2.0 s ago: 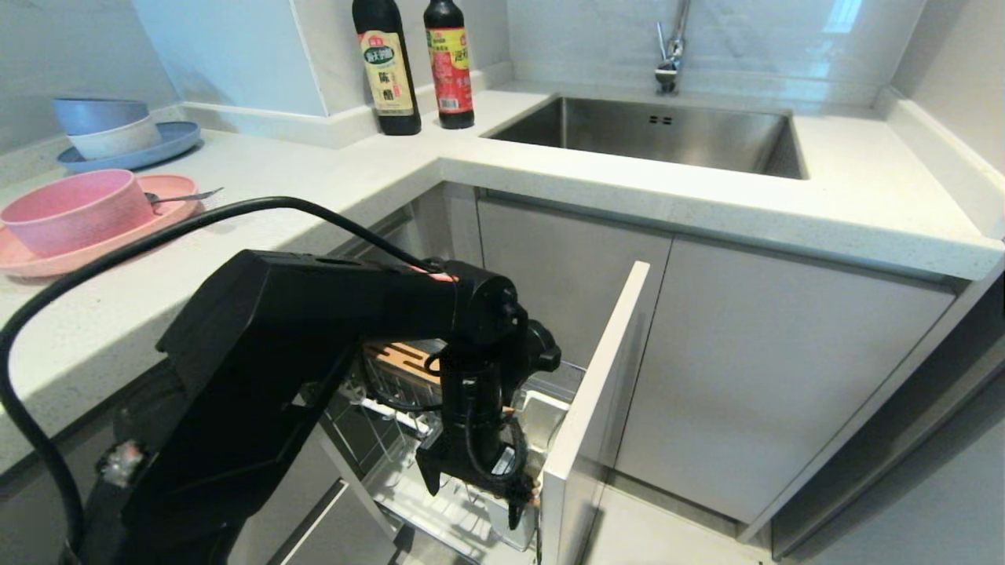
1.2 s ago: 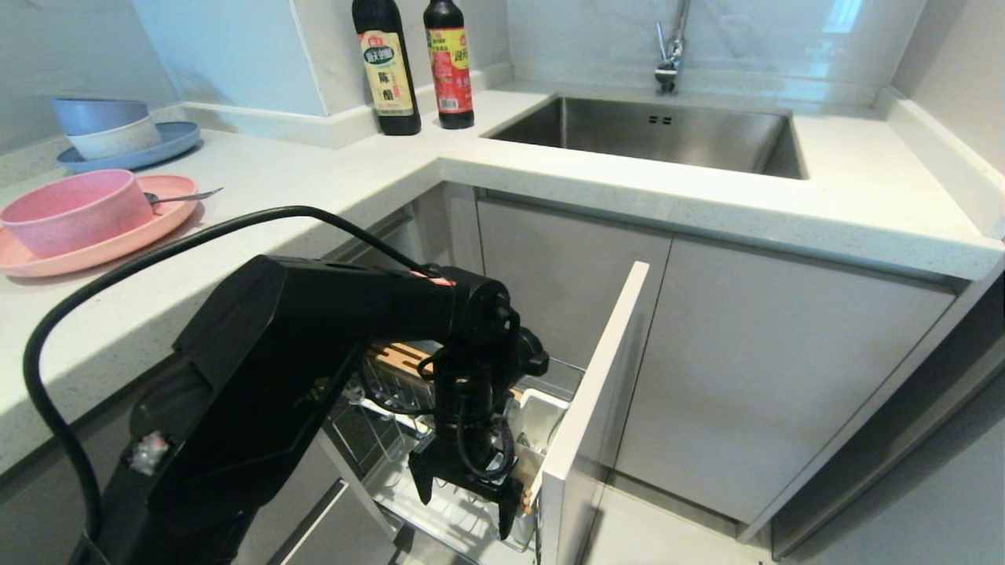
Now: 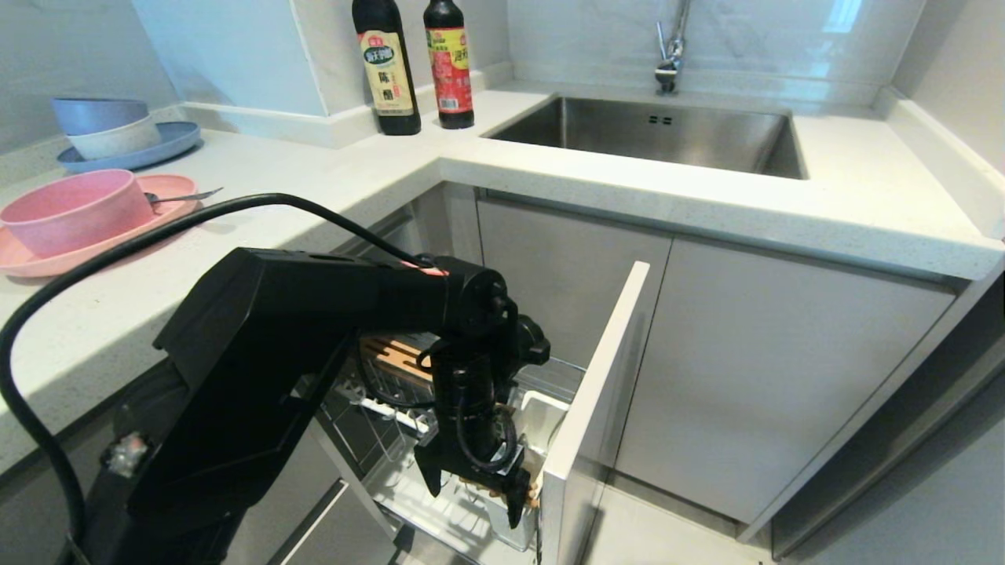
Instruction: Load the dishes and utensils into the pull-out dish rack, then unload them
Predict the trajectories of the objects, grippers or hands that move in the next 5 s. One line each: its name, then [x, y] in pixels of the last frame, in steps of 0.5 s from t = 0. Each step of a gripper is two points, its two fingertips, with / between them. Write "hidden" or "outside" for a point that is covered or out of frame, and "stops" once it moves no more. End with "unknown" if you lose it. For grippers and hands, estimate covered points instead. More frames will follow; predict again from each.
wooden chopstick: [490, 488] [490, 488] [488, 489] [482, 490] [476, 484] [470, 473] [462, 463] [454, 454] [446, 445] [426, 421] [372, 379]
wooden chopstick: [492, 482] [492, 482] [489, 484] [483, 484] [476, 478] [470, 467] [462, 456] [452, 447] [443, 437] [422, 413] [366, 369]
robot's left gripper: [437, 499]/[513, 532] [445, 503]/[504, 530] [471, 515]/[477, 518] [467, 524]/[473, 527] [453, 526]/[460, 530] [447, 514]/[454, 518] [430, 513]/[437, 517] [415, 513]/[423, 517] [404, 507]/[412, 512] [374, 492]/[382, 496] [312, 456]/[321, 461]

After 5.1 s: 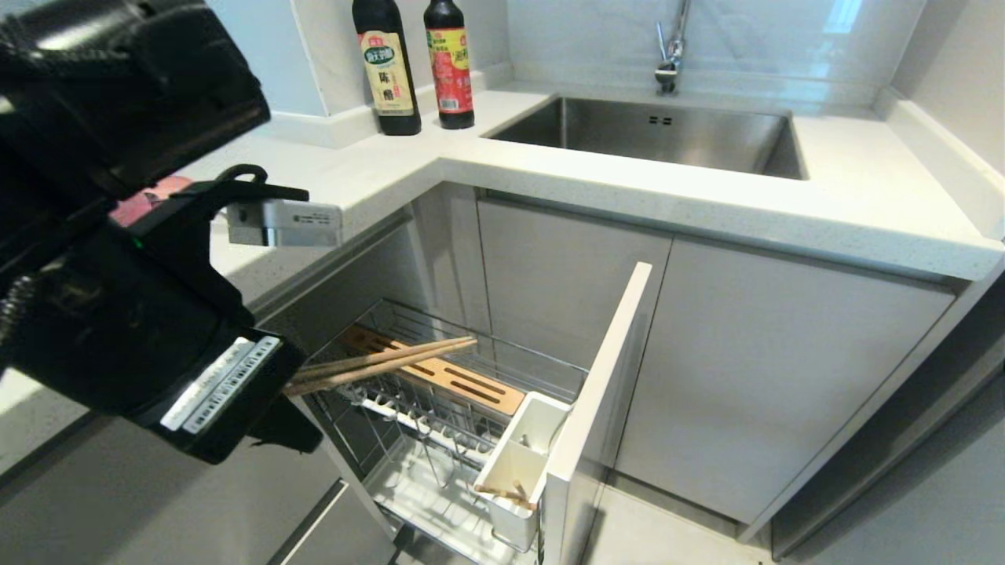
wooden chopstick: [364, 374] [308, 290] [206, 209] [101, 128] hidden hidden hidden hidden hidden [3, 213] hidden
wooden chopstick: [358, 363] [301, 279] [198, 197] [92, 115] hidden hidden hidden hidden hidden hidden hidden
robot's left gripper: [305, 452]/[314, 456] [280, 371]/[290, 373] [232, 282]/[242, 282] [111, 214]/[122, 212] outside outside outside outside [0, 279]/[6, 271] [27, 263]/[32, 255] [38, 257]/[42, 249]

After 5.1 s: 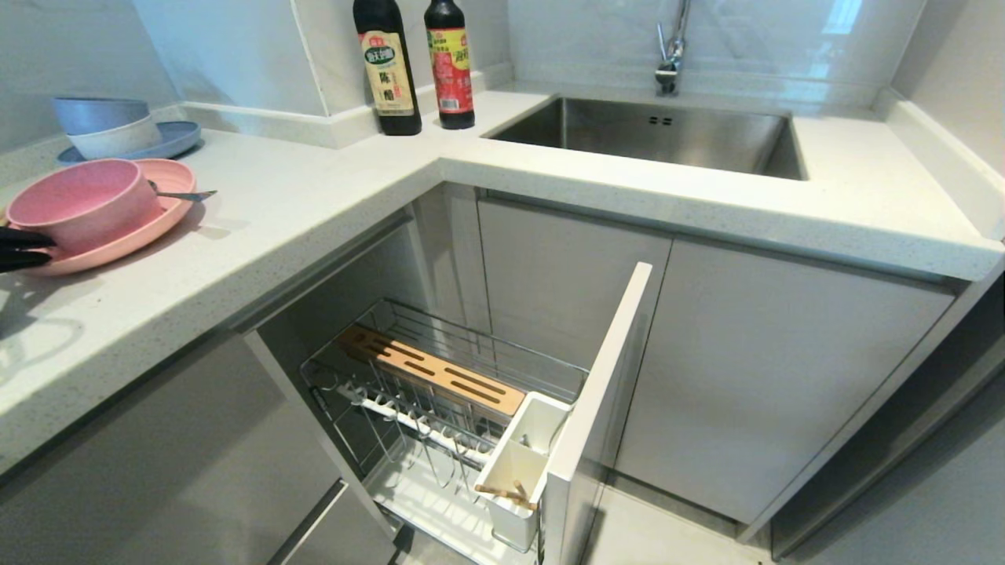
robot's left gripper: [43, 260]/[47, 253] [46, 264]/[50, 256] [32, 257]/[39, 242] [20, 278]/[49, 212] outside/[6, 163] outside outside outside [490, 158]/[491, 156] [623, 378]/[626, 377] [638, 448]/[640, 448]

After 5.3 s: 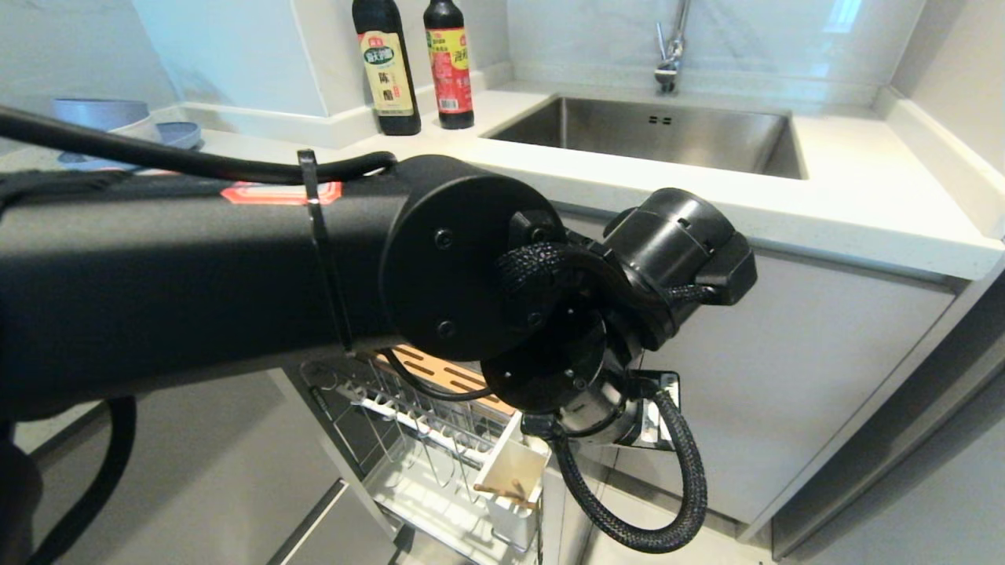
pink bowl: hidden hidden hidden hidden hidden hidden [72, 212] [73, 212] [74, 212] [75, 212] [93, 217]
pull-out dish rack drawer: [484, 427] [450, 419] [417, 410] [375, 391] [354, 379] [347, 374] [345, 373] [344, 372] [345, 372] stops
robot's left gripper: [617, 434]/[619, 434] [565, 385]/[567, 386] [503, 343]/[505, 343] [428, 307]/[430, 307] [383, 296]/[384, 296] [402, 294]/[404, 294] [393, 214]/[395, 214] outside outside outside outside

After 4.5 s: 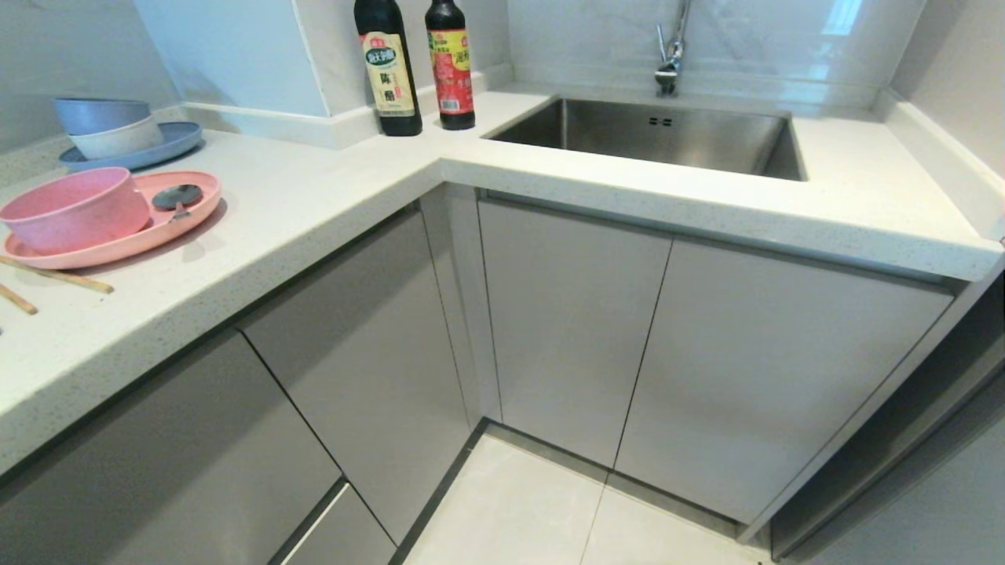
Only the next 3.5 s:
wooden chopstick: [3, 292] [19, 291] [35, 290] [58, 291] [111, 303] [138, 310] [147, 313] [156, 317]
wooden chopstick: [46, 273] [63, 276] [81, 279] [106, 284] [155, 297] [180, 305] [188, 308] [197, 311]
pink plate: [113, 221] [129, 227] [146, 232] [167, 241] [210, 262] [232, 273] [240, 277] [248, 282]
pink bowl: [75, 212] [94, 217] [112, 223] [137, 232] [185, 252] [209, 264] [217, 269] [226, 274]
metal spoon: [179, 202] [192, 210] [206, 217] [224, 228] [259, 252] [277, 265] [284, 271] [290, 276]
pull-out dish rack drawer: [346, 372] [351, 378] [357, 383] [365, 391] [381, 407] [389, 415] stops

